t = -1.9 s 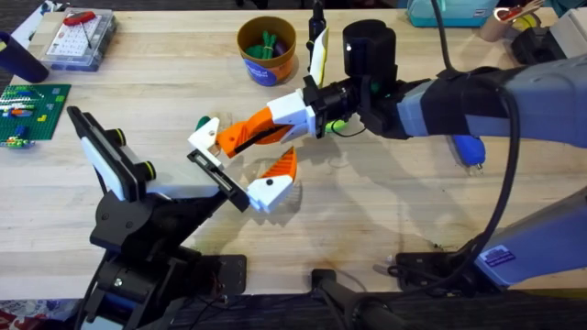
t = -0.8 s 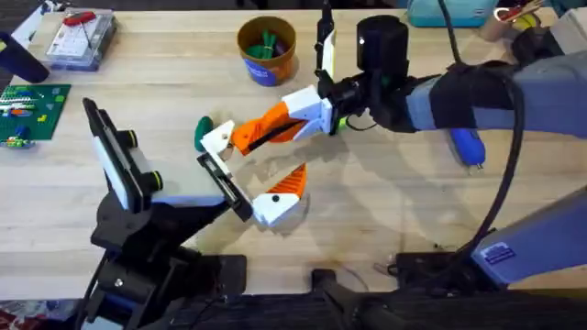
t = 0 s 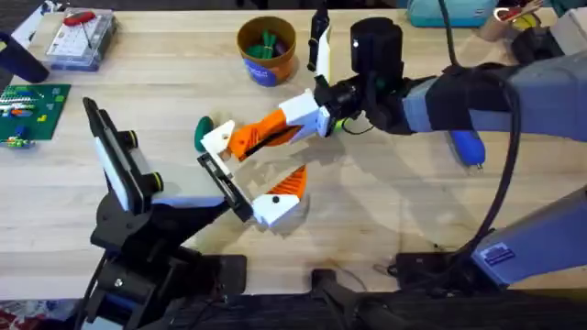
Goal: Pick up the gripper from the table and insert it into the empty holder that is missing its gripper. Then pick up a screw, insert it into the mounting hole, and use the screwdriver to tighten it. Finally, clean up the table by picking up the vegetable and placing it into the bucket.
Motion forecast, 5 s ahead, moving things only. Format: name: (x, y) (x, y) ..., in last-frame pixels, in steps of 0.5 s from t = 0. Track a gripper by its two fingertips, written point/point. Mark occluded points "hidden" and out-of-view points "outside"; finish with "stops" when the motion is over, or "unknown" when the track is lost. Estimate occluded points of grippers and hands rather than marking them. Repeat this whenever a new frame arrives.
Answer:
orange gripper finger: (254, 138) (251, 138) (247, 134) (245, 132) (241, 130) (238, 129) (238, 128) (238, 128) (243, 134) (247, 138) (248, 138)
robot's right gripper: (264, 136)/(264, 136) (262, 135)/(262, 135) (256, 129)/(256, 129) (251, 127)/(251, 127) (244, 124)/(244, 124) (238, 127)/(238, 127) (237, 127)/(237, 127) (237, 127)/(237, 127) (218, 116)/(234, 139) (219, 114)/(235, 138) (252, 90)/(260, 120)

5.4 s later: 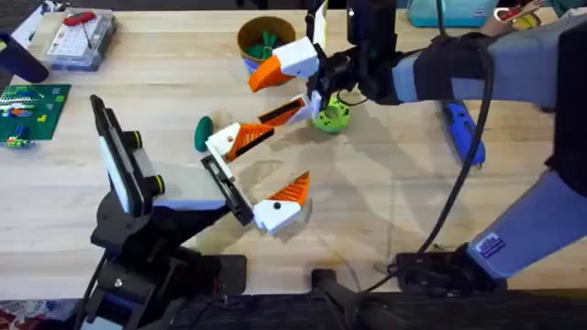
robot's right gripper: (257, 87)/(265, 118) (282, 47)/(287, 86) (278, 87)/(293, 111) (272, 108)/(280, 124) (262, 127)/(269, 145) (265, 133)/(269, 144) (264, 132)/(267, 139) (265, 134)/(265, 134) (262, 134)/(262, 134) stops

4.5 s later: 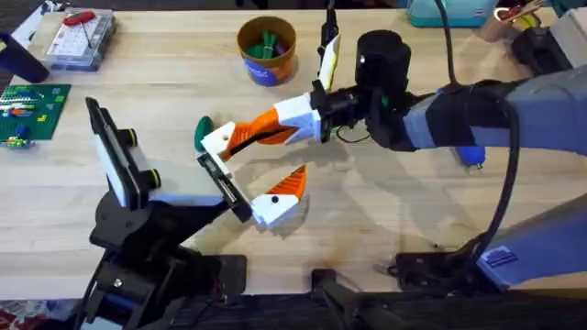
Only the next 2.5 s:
robot's right gripper: (259, 134)/(259, 134) (260, 135)/(260, 135) (256, 133)/(256, 133) (249, 135)/(257, 148) (246, 132)/(262, 156) (313, 94)/(328, 127)

